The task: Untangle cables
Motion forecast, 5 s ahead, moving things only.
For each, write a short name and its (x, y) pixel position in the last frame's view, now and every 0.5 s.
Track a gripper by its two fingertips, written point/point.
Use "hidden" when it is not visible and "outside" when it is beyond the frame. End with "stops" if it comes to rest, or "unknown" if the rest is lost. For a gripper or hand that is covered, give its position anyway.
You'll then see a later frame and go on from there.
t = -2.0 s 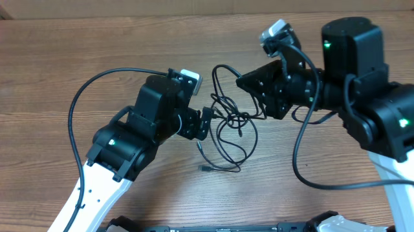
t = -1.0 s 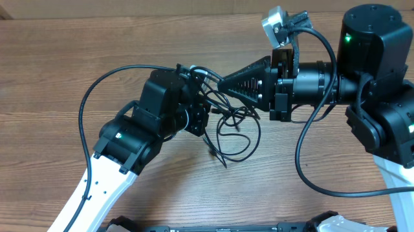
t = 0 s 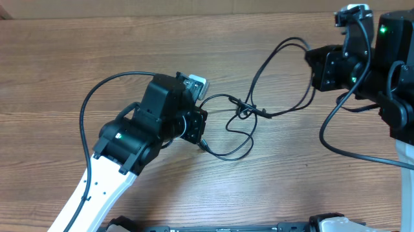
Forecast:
black cable with silver plug: (265, 103) (265, 113) (265, 122) (276, 107) (184, 150) (93, 197) (110, 193) (138, 164) (148, 131) (181, 121) (183, 119)
black cable with light blue plug: (236, 126) (226, 132) (217, 139) (209, 126) (129, 163) (54, 199) (80, 172) (141, 131) (153, 100) (176, 97) (177, 98)
black cable with black plugs: (256, 113) (256, 122) (256, 132) (263, 119) (173, 159) (84, 203) (104, 196) (135, 163) (147, 131) (182, 122) (184, 122)
robot's left gripper: (204, 113)/(204, 114) (173, 114)/(173, 114) (151, 120)/(151, 120) (98, 128)/(98, 128) (24, 150)/(25, 150) outside (80, 86)/(80, 86) (130, 11)/(130, 11) outside outside outside
robot's right gripper: (313, 57)/(313, 57) (371, 59)/(371, 59) (368, 60)/(368, 60) outside outside outside (329, 59)/(347, 56) (287, 73)/(303, 61) (239, 96)/(251, 76) (210, 87)/(222, 77) (187, 117)/(201, 109)

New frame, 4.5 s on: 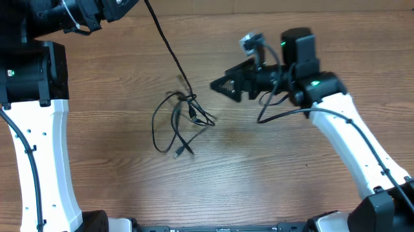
black cable with silver plug: (181, 121) (183, 119) (185, 118) (207, 117) (233, 116) (245, 118) (239, 121) (239, 123) (237, 125) (236, 128) (236, 124)
black cable with light blue plug: (176, 97) (177, 98) (178, 100) (194, 106) (215, 114) (225, 121) (220, 123) (218, 126) (214, 130) (210, 135) (209, 132)
black cable with black plugs: (182, 122) (184, 122) (186, 121) (208, 121) (236, 120) (249, 122) (244, 126) (243, 128) (241, 130) stops
robot's left gripper: outside outside outside outside outside (151, 12)/(146, 5) (183, 59)/(196, 58) (196, 75)/(207, 78) (198, 84)/(206, 87) (203, 85)/(211, 89) (205, 86)/(209, 88)
robot's right gripper: (210, 87)/(222, 77) (187, 117)/(201, 109) (176, 119)/(176, 119) (238, 88)/(238, 88) (257, 86)/(257, 86) (238, 107)/(238, 107) (237, 103)/(237, 103) (227, 114)/(227, 114) (223, 105)/(223, 105) (226, 102)/(226, 102) (226, 93)/(226, 93)

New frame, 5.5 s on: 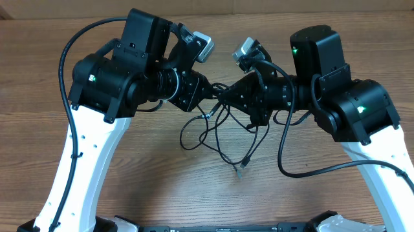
black cable with silver plug: (234, 124) (233, 123) (233, 121) (232, 114) (235, 102) (256, 83) (280, 76) (285, 79) (285, 80) (277, 79) (269, 80)
black cable with light blue plug: (207, 131) (206, 132) (206, 133) (206, 135) (208, 134) (219, 130) (245, 122) (257, 119) (262, 117) (256, 116) (247, 111)
black cable with black plugs: (237, 128) (235, 128) (234, 127) (236, 125) (242, 118) (262, 104) (286, 95) (288, 98) (287, 99) (279, 97) (271, 99)
robot's left gripper: (203, 85)/(212, 90) (208, 87)/(208, 88) (208, 87)/(208, 87) (208, 92)/(208, 92) (208, 94)/(208, 94) (208, 94)/(208, 94) (207, 95)/(207, 95) (209, 89)/(212, 91) (226, 92)/(237, 100) (241, 97)/(251, 106) (256, 104)/(259, 106)
robot's right gripper: (221, 98)/(221, 98) (216, 99)/(216, 99) (215, 99)/(215, 99) (215, 80)/(215, 80) (228, 67)/(228, 67) (274, 45)/(274, 45) (302, 33)/(303, 33) (301, 37)/(301, 37) (299, 37)/(299, 37) (278, 35)/(278, 35) (266, 39)/(266, 39)

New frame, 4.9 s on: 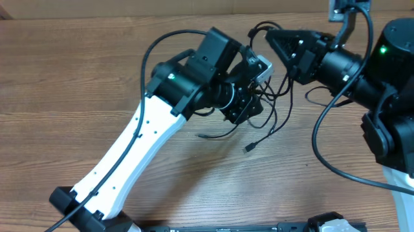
black cable with silver plug: (268, 80) (270, 79) (271, 79) (259, 79) (254, 80) (251, 80) (248, 80) (250, 77) (262, 71) (275, 70) (260, 78)
black cable with light blue plug: (247, 111) (246, 111) (245, 111) (236, 114) (231, 121) (227, 121) (225, 119) (222, 119) (220, 125) (217, 129) (197, 132)
black cable with black plugs: (271, 99) (273, 99) (274, 98) (263, 100) (258, 101) (254, 103) (251, 104) (254, 103) (265, 99) (277, 97) (267, 97)
robot's left gripper: (253, 102)/(262, 110) (248, 109)/(249, 110) (228, 105)/(228, 105) (205, 94)/(223, 106) (212, 92)/(229, 103) (220, 95)/(233, 104) (226, 92)/(239, 101) (238, 97)/(239, 98) (231, 106)/(231, 106) (212, 104)/(213, 105) (180, 105)/(180, 105)
robot's right gripper: (269, 38)/(269, 38) (266, 42)/(266, 42) (272, 40)/(272, 40) (263, 38)/(263, 38) (257, 39)/(257, 39) (259, 37)/(259, 37) (246, 41)/(246, 41) (241, 43)/(241, 43) (264, 37)/(264, 37) (325, 32)/(325, 32) (378, 39)/(379, 39)

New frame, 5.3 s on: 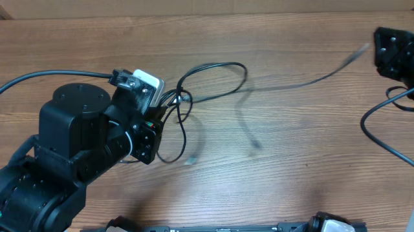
black cable with silver plug: (223, 84) (209, 116) (205, 128) (207, 126) (209, 124) (227, 112) (253, 95) (297, 89) (343, 97) (382, 102) (387, 105)
black cable with light blue plug: (171, 134) (176, 140) (177, 141) (177, 139) (180, 139) (185, 139) (188, 141) (184, 142) (182, 142) (180, 142) (178, 143)
black cable with black plugs: (239, 97) (197, 106) (182, 108) (186, 106) (188, 106) (193, 108) (198, 110) (199, 111) (197, 111) (198, 115) (199, 118)
robot's left gripper: (162, 109)/(163, 109) (166, 104)/(166, 104) (176, 96)/(176, 96) (180, 95)/(181, 95) (183, 93)/(183, 93) (180, 99)/(180, 99) (178, 99)/(178, 99) (177, 100)/(177, 100) (174, 103)/(174, 103) (173, 103)/(173, 103) (172, 107)/(172, 107)
robot's right gripper: (374, 33)/(390, 39) (318, 59)/(344, 54) (256, 107)/(273, 89) (215, 124)/(227, 105) (211, 118)/(211, 116) (225, 92)/(225, 92) (292, 52)/(292, 52) (371, 45)/(371, 45) outside outside outside

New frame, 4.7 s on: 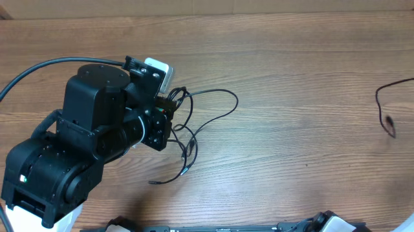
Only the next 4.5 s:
black cable with silver plug: (396, 103) (382, 106) (387, 128) (364, 123) (358, 107) (358, 103) (358, 103) (358, 103) (358, 103) (361, 98)
robot's right gripper: outside outside outside outside outside (335, 73)/(363, 79) (326, 118)/(353, 114) (321, 130)/(345, 126) (324, 136)/(343, 123) (333, 127)/(333, 127)

